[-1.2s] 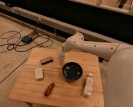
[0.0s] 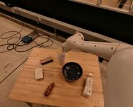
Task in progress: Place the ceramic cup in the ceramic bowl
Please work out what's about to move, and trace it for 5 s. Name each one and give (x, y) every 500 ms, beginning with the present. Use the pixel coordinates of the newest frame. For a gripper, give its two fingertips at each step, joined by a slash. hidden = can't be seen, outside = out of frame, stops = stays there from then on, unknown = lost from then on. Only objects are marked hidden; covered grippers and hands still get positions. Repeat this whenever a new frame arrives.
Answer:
pale gray cup: (62, 58) (62, 58) (62, 58) (62, 58) (62, 58) (62, 57) (62, 54) (63, 52) (65, 51) (70, 56) (72, 62)
robot's right gripper: (57, 54)/(66, 50) (57, 54)/(66, 50) (57, 54)/(66, 50) (62, 54)/(71, 50) (61, 56)/(69, 52) (62, 57)/(69, 54) (64, 54)/(65, 53) (65, 51)/(66, 51) (68, 51)/(69, 50) (73, 55)/(74, 55) (76, 62)/(77, 62)

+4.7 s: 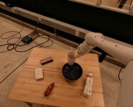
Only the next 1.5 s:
pale gray cup: (71, 58) (72, 65) (71, 67) (72, 67)
robot's right gripper: (75, 58)/(76, 58) (74, 64)/(77, 64) (69, 66)/(80, 66) (70, 66)/(81, 65)

